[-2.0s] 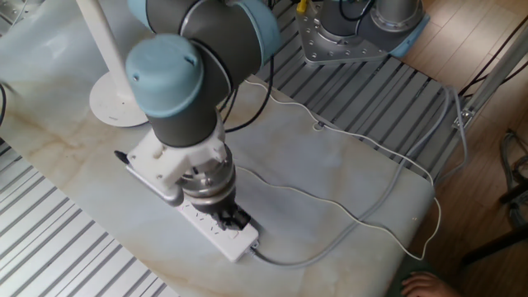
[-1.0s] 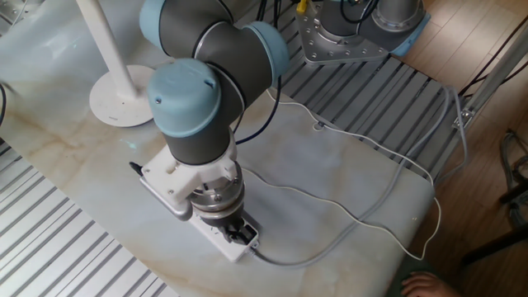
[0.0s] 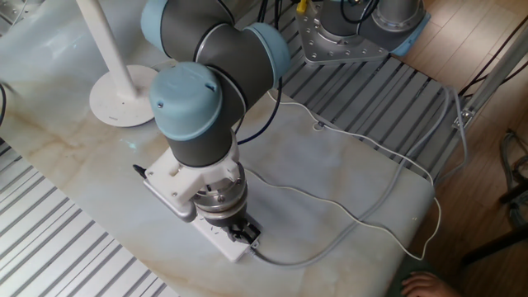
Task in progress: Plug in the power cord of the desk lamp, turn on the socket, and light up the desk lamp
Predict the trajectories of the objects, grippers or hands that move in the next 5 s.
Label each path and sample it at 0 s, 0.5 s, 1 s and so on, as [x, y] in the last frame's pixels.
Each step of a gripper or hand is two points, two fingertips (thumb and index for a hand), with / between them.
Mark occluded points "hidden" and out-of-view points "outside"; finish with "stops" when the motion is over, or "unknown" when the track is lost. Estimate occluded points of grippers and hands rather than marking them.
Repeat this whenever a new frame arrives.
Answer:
gripper: [237, 238]/[236, 238] [236, 239]/[236, 239] [235, 240]/[235, 240] [234, 240]/[234, 239] [232, 242]/[232, 242] [232, 229]/[232, 229] [247, 237]/[223, 216] [252, 249]/[230, 225] [251, 246]/[230, 222] [250, 242]/[231, 218] [243, 232]/[223, 211]

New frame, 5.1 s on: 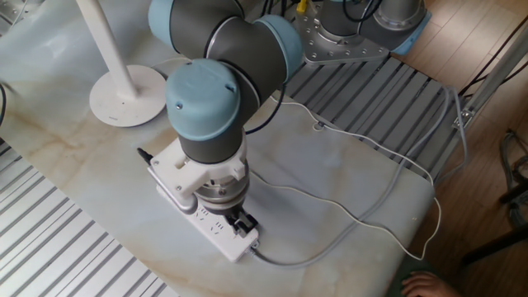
gripper: [241, 231]/[221, 210] [234, 232]/[214, 211] [232, 234]/[211, 214] [232, 233]/[210, 212] [231, 234]/[209, 213] [231, 237]/[210, 215] [232, 237]/[211, 215] [229, 220]/[221, 211] [230, 208]/[230, 208] [230, 203]/[230, 202] [234, 209]/[234, 208]

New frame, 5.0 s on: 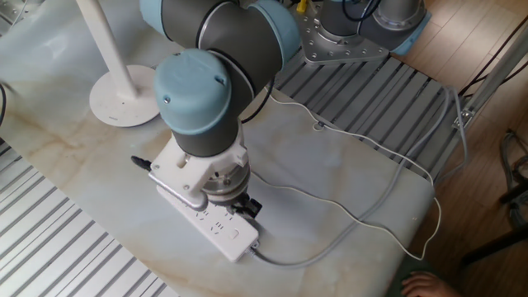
human hand: [408, 295]/[402, 292] [410, 291]/[381, 282] [412, 286]/[361, 272] [407, 281]/[358, 269] [402, 275]/[355, 266] [400, 278]/[356, 269] outside outside outside outside outside
gripper: [234, 209]/[234, 209] [235, 224]/[234, 223] [233, 234]/[233, 234] [230, 235]/[230, 235] [232, 236]/[231, 236] [232, 235]/[232, 235] [230, 241]/[230, 241] [224, 243]/[223, 242] [226, 240]/[225, 240] stops

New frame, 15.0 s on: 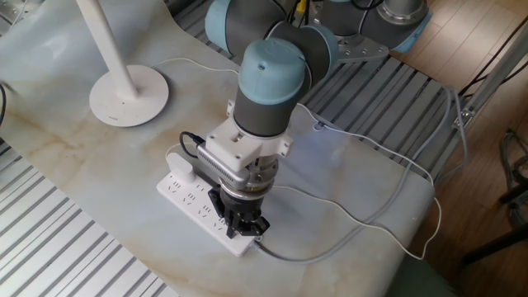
human hand: outside outside outside outside [317, 282]/[305, 257] [310, 277]/[297, 259] [305, 274]/[292, 260] stops

